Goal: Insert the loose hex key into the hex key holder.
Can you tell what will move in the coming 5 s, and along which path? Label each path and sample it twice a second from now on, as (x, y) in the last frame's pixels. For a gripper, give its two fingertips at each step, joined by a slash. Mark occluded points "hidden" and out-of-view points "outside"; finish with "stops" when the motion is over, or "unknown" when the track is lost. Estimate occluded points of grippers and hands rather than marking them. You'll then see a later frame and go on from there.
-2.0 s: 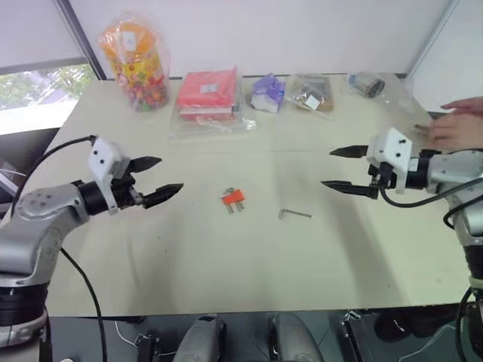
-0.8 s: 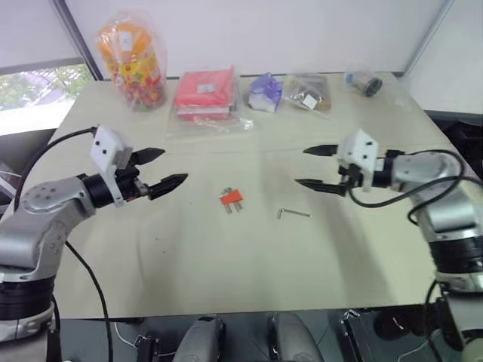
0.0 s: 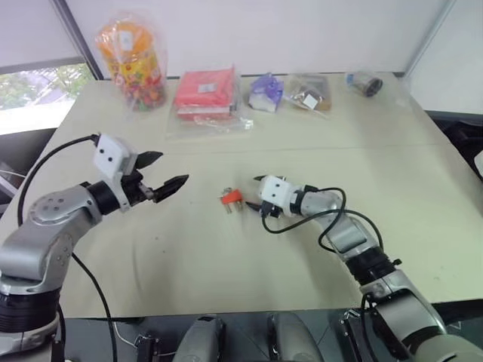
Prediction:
orange hex key holder: (232, 199) (227, 200) (225, 200) (220, 201) (214, 201) (209, 202) (228, 137) (212, 126) (213, 139) stops
left gripper: (164, 153)/(189, 175) (163, 153)/(189, 175) (163, 154)/(190, 176) (162, 154)/(190, 175) (163, 153)/(191, 174) (163, 152)/(192, 173) (176, 124)/(202, 146) (209, 107)/(229, 134) (217, 115)/(232, 136) (220, 120)/(234, 141) (222, 129)/(232, 137)
right gripper: (253, 178)/(244, 201) (242, 183)/(234, 207) (237, 185)/(229, 209) (230, 189)/(222, 213) (222, 192)/(214, 214) (217, 197)/(213, 209) (235, 128)/(236, 143) (223, 114)/(226, 131) (223, 127)/(226, 143) stops

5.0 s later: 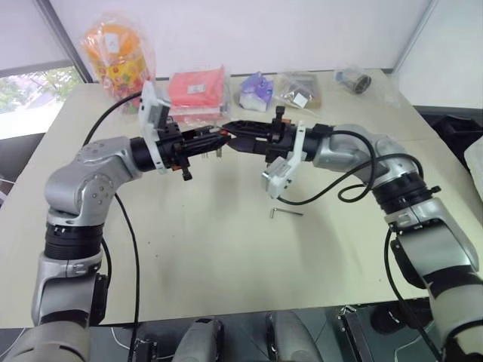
orange hex key holder: (213, 139) (211, 137) (209, 138) (210, 143) (209, 142) (209, 142) (209, 133) (207, 124) stops
silver hex key: (285, 212) (285, 212) (289, 212) (288, 210) (288, 201) (288, 192) (266, 53) (240, 80) (216, 85) (213, 88) (212, 90)
left gripper: (222, 129)/(232, 137) (221, 128)/(230, 136) (218, 130)/(228, 137) (219, 135)/(229, 142) (219, 134)/(229, 141) (219, 134)/(229, 141) (218, 124)/(228, 130) (215, 115)/(225, 121) stops
right gripper: (221, 126)/(226, 142) (231, 124)/(234, 154) (278, 159)/(278, 192) (285, 199)/(288, 224) (281, 192)/(281, 207) (277, 186)/(275, 189) (271, 25)/(263, 26) (244, 57)/(238, 57) (215, 62)/(208, 62) (211, 65)/(205, 65) (211, 66)/(204, 67)

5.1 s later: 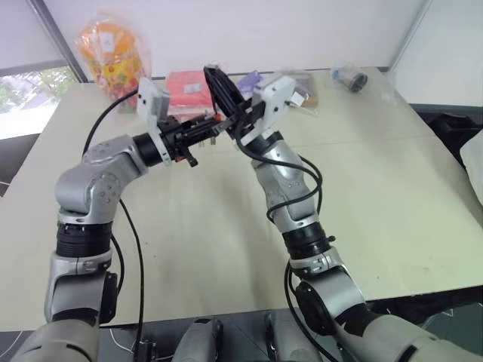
orange hex key holder: (207, 125) (207, 123) (209, 121) (207, 117) (205, 111) (232, 140) (260, 178) (270, 202) (258, 199) (245, 192) (239, 188)
silver hex key: (212, 90) (214, 88) (216, 86) (215, 89) (214, 108) (241, 141) (268, 178) (278, 202) (266, 198) (251, 191) (244, 188)
left gripper: (215, 116)/(226, 122) (215, 113)/(225, 119) (216, 111)/(227, 115) (215, 105)/(224, 109) (213, 99)/(222, 102) (240, 129)/(248, 133) (266, 168)/(273, 172) (276, 191)/(282, 195) (263, 189)/(269, 192) (250, 183)/(256, 186) (250, 182)/(259, 183)
right gripper: (211, 66)/(204, 67) (212, 65)/(206, 65) (214, 62)/(207, 63) (217, 66)/(209, 69) (224, 84)/(207, 94) (285, 139)/(270, 153) (333, 164)/(317, 179) (347, 159)/(330, 174) (340, 156)/(323, 172) stops

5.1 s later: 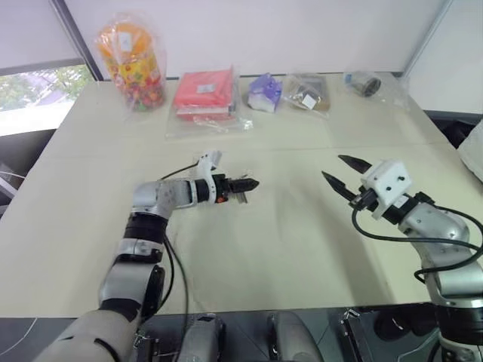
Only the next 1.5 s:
orange hex key holder: (238, 187) (226, 186) (217, 187) (208, 188)
silver hex key: (243, 188) (231, 186) (224, 186) (216, 186)
left gripper: (250, 182)/(260, 183) (225, 176)/(238, 184) (203, 170)/(220, 183) (181, 164)/(201, 183)
right gripper: (337, 155)/(321, 171) (327, 159)/(313, 176) (316, 165)/(306, 183) (306, 170)/(299, 190)

